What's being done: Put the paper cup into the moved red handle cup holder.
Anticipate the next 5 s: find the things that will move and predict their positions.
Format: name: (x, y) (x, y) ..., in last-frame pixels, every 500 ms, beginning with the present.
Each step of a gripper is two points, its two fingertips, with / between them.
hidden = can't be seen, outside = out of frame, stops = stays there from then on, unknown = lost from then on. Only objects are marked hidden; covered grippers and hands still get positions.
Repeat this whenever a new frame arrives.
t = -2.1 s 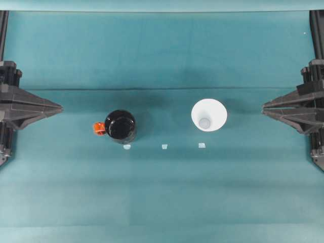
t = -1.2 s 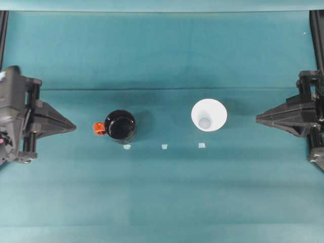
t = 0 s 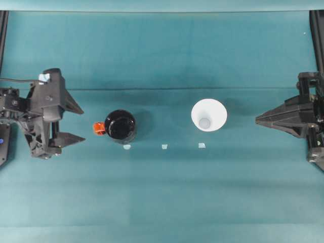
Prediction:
black cup holder with red handle: (118, 127) (118, 127) (118, 127) (118, 127) (118, 125) (120, 119) (122, 112) (130, 110) (160, 124) (162, 131) (163, 136)
left gripper: (84, 113)/(85, 139) (94, 111)/(97, 137) (103, 115)/(103, 139) (106, 119)/(105, 138) (106, 121)/(105, 134) (106, 116)/(106, 127) (107, 110)/(107, 121) (114, 108)/(114, 118) (144, 120)/(144, 131) (147, 127)/(146, 137) (148, 132)/(147, 142)

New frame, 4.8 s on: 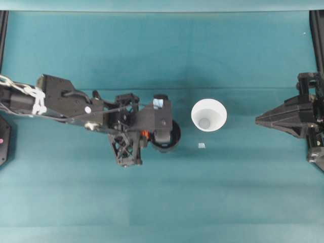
left gripper: (148, 131)/(147, 141) (148, 133)/(147, 143) (148, 135)/(147, 145) (149, 132)/(148, 150) (144, 125)/(143, 154) (120, 117)/(120, 146) (104, 112)/(104, 141) (101, 111)/(100, 140) stops
right gripper: (256, 119)/(255, 122) (256, 119)/(255, 122) (256, 119)/(255, 122) (256, 119)/(255, 122) (256, 119)/(255, 122) (256, 119)/(255, 122) (259, 111)/(258, 119) (265, 97)/(262, 114) (265, 90)/(257, 111) (250, 90)/(238, 106) (231, 95)/(218, 106)

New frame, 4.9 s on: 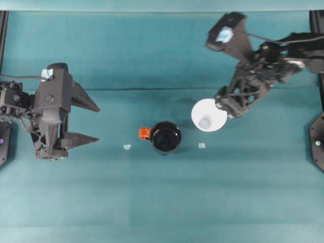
white paper cup: (209, 115) (209, 115) (209, 115) (209, 116) (210, 116) (208, 111) (200, 106) (173, 117) (170, 128) (168, 134) (167, 135)
right gripper: (232, 94)/(219, 105) (225, 101)/(212, 112) (222, 104)/(209, 115) (218, 107)/(210, 115) (216, 109)/(211, 114) (216, 104)/(211, 109) (209, 99)/(204, 105) (181, 110)/(176, 116) (177, 122)/(172, 127) (175, 127)/(170, 132) (175, 128)/(170, 133)

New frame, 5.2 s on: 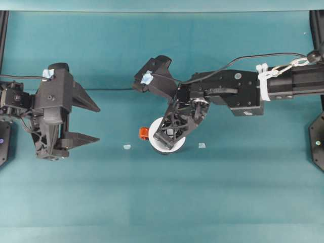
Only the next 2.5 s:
right gripper: (175, 128)/(170, 133) (178, 125)/(166, 136) (178, 122)/(164, 135) (178, 118)/(164, 132) (172, 105)/(162, 134) (176, 105)/(167, 135)

